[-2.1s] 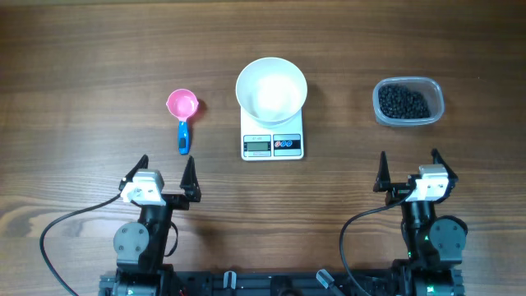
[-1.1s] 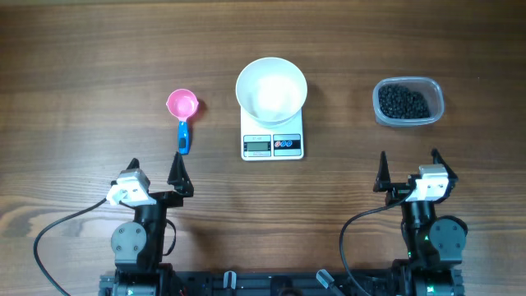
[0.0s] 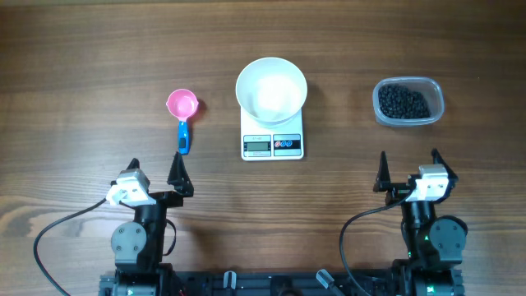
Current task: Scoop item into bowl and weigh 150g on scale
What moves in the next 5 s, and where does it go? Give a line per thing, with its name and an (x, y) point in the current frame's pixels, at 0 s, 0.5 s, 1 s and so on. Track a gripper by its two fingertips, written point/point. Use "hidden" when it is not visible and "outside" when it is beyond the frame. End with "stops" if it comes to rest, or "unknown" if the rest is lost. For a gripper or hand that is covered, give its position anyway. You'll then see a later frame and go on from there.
robot's left gripper: (137, 160)/(177, 154) (137, 160)/(177, 154) (96, 155)/(146, 167) (71, 141)/(122, 148) (155, 130)/(192, 113) (168, 145)/(202, 132) (177, 144)/(196, 137) (180, 143)/(211, 134) (180, 135)/(200, 130) (183, 127)/(197, 123) (187, 125)/(193, 124)

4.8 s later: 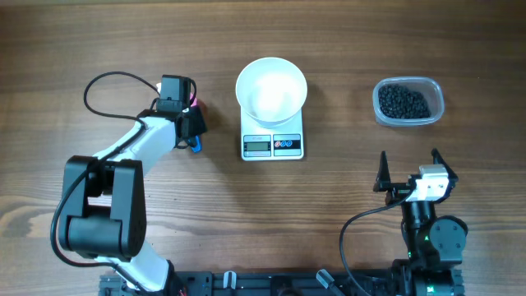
pink scoop with blue handle: (184, 117) (181, 114) (182, 119) (182, 120) (182, 119) (182, 117) (171, 113) (176, 86) (211, 79) (231, 82) (235, 83)
robot's left gripper: (186, 126)/(194, 123) (187, 120)/(190, 119) (181, 129)/(193, 124) (169, 117)/(193, 107) (181, 132)/(198, 125) (187, 129)/(192, 127) (177, 127)/(181, 123) (186, 92)/(187, 86) (229, 90)/(229, 84) (237, 91)/(238, 85) (246, 95)/(247, 88)
robot's right gripper: (384, 153)/(432, 150) (384, 153)/(432, 150) (384, 153)/(432, 150) (384, 153)/(432, 150) (384, 153)/(432, 150) (384, 153)/(432, 150) (381, 151)/(428, 148) (393, 96)/(444, 90) (283, 89)/(293, 87) (224, 103)/(246, 100) (234, 98)/(250, 99)

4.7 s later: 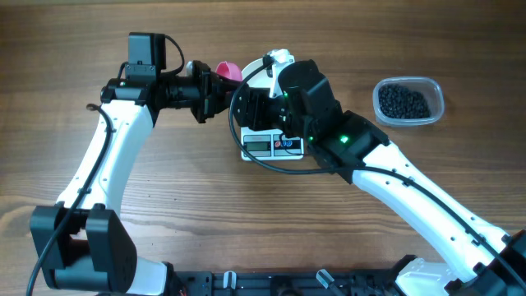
pink scoop with blue handle: (235, 83) (235, 82) (235, 81) (251, 74) (280, 66) (425, 53) (451, 64) (452, 66) (435, 85) (421, 100) (421, 100)
robot's left gripper: (245, 95)/(246, 88) (246, 94)/(247, 87) (246, 93)/(247, 86) (245, 91)/(246, 84) (243, 93)/(252, 60) (199, 64)/(235, 43) (205, 77)/(249, 65) (209, 81)/(251, 70) (214, 93)/(257, 86) (223, 101)/(267, 98) (227, 102)/(271, 102)
robot's right gripper: (228, 97)/(250, 97) (236, 99)/(248, 99) (235, 93)/(245, 94) (241, 93)/(242, 93) (282, 81)/(284, 81) (434, 62)/(435, 63) (454, 73)/(455, 73) (455, 74)/(457, 75) (433, 92)/(434, 92) (412, 103)/(413, 104) (426, 96)/(427, 96)

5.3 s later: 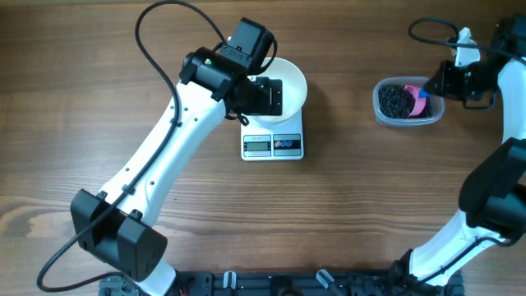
robot's left gripper: (231, 103)/(274, 103) (231, 103)/(275, 104) (239, 119)/(282, 130) (286, 168)/(317, 195) (276, 153)/(305, 179) (283, 146)/(309, 174) (279, 147)/(305, 175) (283, 154)/(308, 182) (283, 154)/(307, 183) (281, 151)/(305, 179) (281, 148)/(305, 177)
robot's right gripper: (425, 88)/(430, 89) (419, 64)/(454, 70) (423, 57)/(460, 61) stops

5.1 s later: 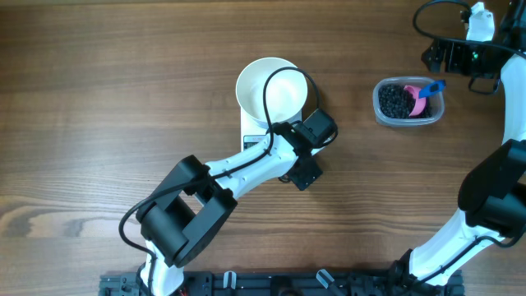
robot's left gripper: (281, 148)/(305, 177) (280, 147)/(304, 175) (280, 145)/(305, 173) (290, 151)/(314, 179) (265, 127)/(307, 139) (163, 125)/(206, 113) stops

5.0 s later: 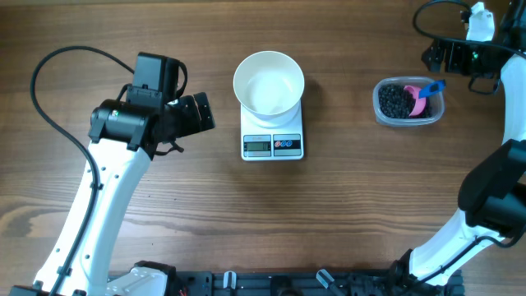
robot's left gripper: (162, 125)/(206, 113) (162, 125)/(205, 113) (162, 125)/(206, 113) (162, 125)/(206, 113) (162, 125)/(205, 113) (162, 125)/(206, 113) (162, 125)/(206, 113) (174, 79)/(219, 68) (273, 91)/(274, 91) (275, 107)/(277, 108) (279, 116)/(281, 116)

